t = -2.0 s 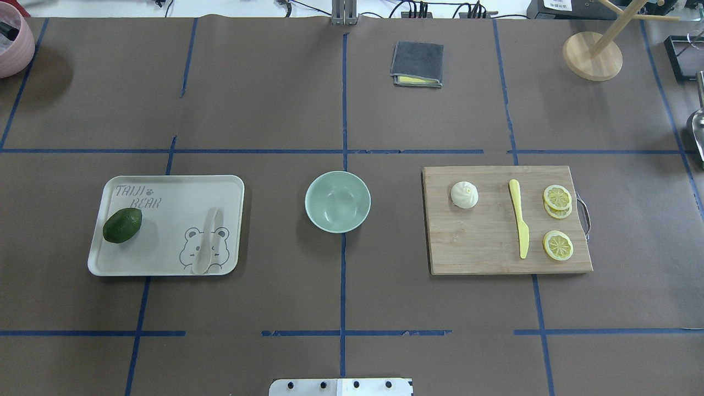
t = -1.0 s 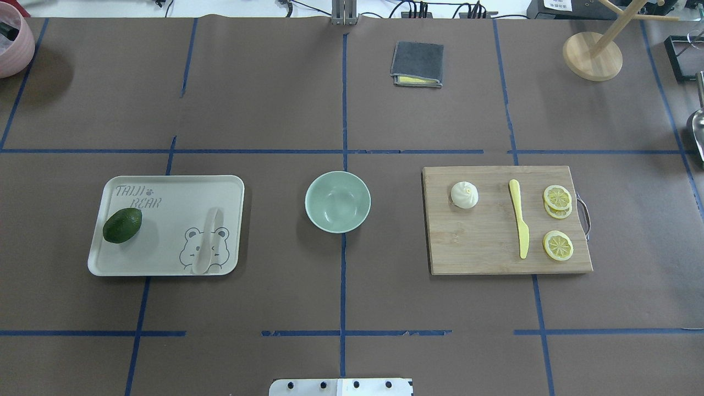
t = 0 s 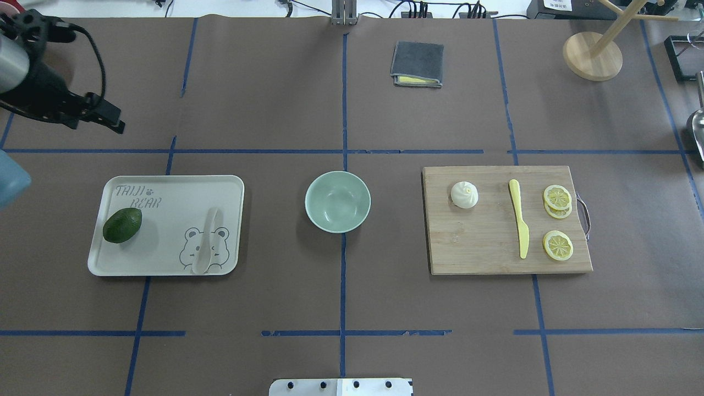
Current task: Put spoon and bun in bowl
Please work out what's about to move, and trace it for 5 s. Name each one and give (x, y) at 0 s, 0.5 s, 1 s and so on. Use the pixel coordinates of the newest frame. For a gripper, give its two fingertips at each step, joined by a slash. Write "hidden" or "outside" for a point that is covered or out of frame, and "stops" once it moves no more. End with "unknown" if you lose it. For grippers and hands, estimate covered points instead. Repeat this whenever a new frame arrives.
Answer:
white soup spoon: (207, 242) (207, 242) (207, 242) (207, 242) (207, 242) (207, 242) (208, 243) (208, 240) (204, 221) (202, 196) (209, 190)
robot's left gripper: (94, 132)/(137, 137) (155, 174)/(197, 173) (183, 203)/(222, 200) (189, 215)/(225, 212) (192, 222)/(226, 220) (194, 228)/(227, 226) (198, 229)/(222, 228) (207, 228)/(214, 227) (200, 209)/(208, 208) (205, 171)/(212, 170) (213, 163)/(220, 162)
robot's right gripper: outside (684, 110)/outside (631, 112)/(675, 117) (603, 118)/(647, 124) (593, 121)/(637, 126) (589, 123)/(632, 128) (586, 121)/(629, 126) (584, 122)/(628, 127) (565, 133)/(609, 136) (507, 156)/(550, 157) (459, 178)/(502, 178)

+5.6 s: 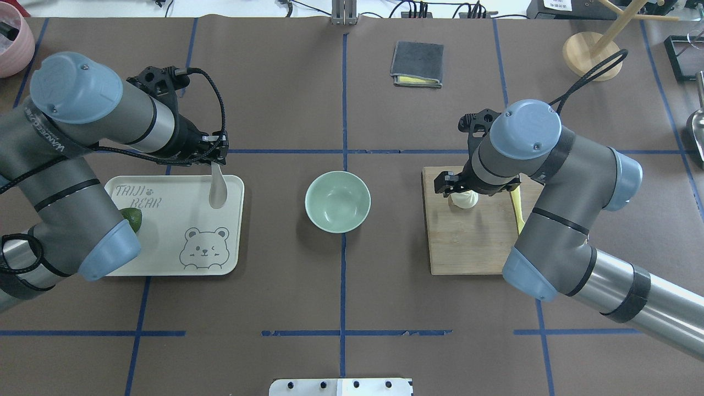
white soup spoon: (217, 183) (217, 183) (220, 179) (247, 169) (287, 166) (315, 179) (332, 190) (336, 197) stops
white bun: (464, 195) (464, 195) (464, 195) (466, 192) (468, 184) (471, 175) (469, 169) (460, 164) (411, 171) (369, 184) (353, 189)
robot's left gripper: (214, 162)/(222, 160) (214, 161)/(222, 159) (215, 158)/(222, 156) (242, 147)/(250, 145) (286, 145)/(293, 142) (319, 160)/(325, 157) (325, 171)/(332, 168) (298, 175)/(332, 162) (255, 155)/(295, 145) (200, 131)/(243, 126) (141, 109)/(185, 110)
robot's right gripper: (447, 192)/(488, 191) (448, 196)/(488, 195) (448, 195)/(480, 194) (460, 194)/(466, 193) (464, 180)/(470, 180) (467, 169)/(472, 170) (466, 164)/(471, 164) (454, 158)/(459, 159) (406, 167)/(411, 168) (367, 178)/(371, 178) (348, 184)/(353, 184)

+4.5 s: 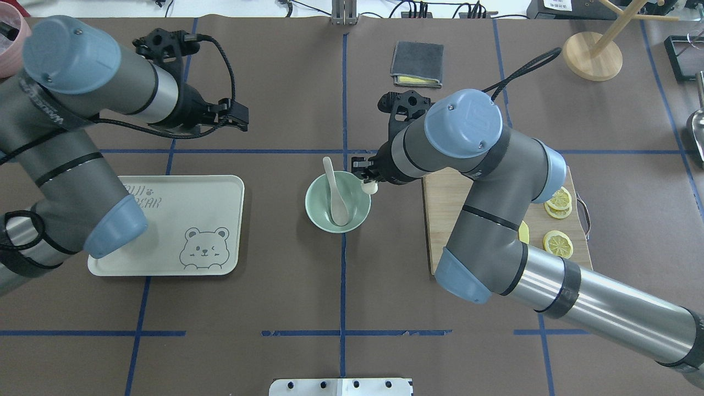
white bun: (370, 184) (354, 188) (349, 190) (347, 193) (341, 199) (337, 214) stops
robot's left gripper: (204, 132)/(247, 127) (144, 110)/(189, 111) (84, 91)/(131, 98) (32, 82)/(81, 94) (7, 75)/(58, 90) outside/(25, 88) outside outside outside outside outside
robot's right gripper: (368, 178)/(373, 178) (349, 184)/(353, 184) (332, 183)/(351, 185) (311, 180)/(354, 186) (305, 182)/(348, 189) (304, 183)/(347, 190) (321, 178)/(364, 183) (416, 162)/(460, 155) (544, 147)/(587, 136) (687, 151)/outside outside

